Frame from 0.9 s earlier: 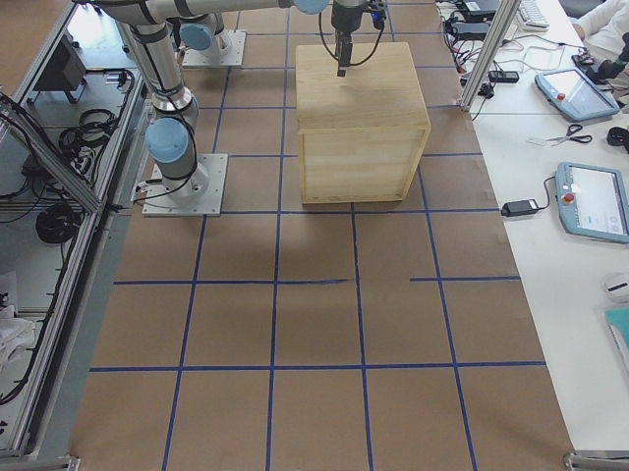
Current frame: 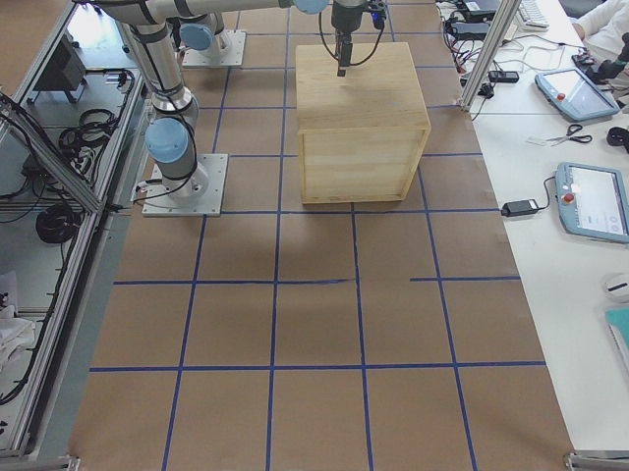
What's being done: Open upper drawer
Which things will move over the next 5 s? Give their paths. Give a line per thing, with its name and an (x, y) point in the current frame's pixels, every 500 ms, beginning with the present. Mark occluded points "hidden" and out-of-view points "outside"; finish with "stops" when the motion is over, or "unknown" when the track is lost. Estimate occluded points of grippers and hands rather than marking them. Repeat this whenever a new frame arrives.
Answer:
wooden upper drawer: hidden hidden hidden hidden hidden hidden hidden (351, 61) (350, 53) (348, 42) (347, 38)

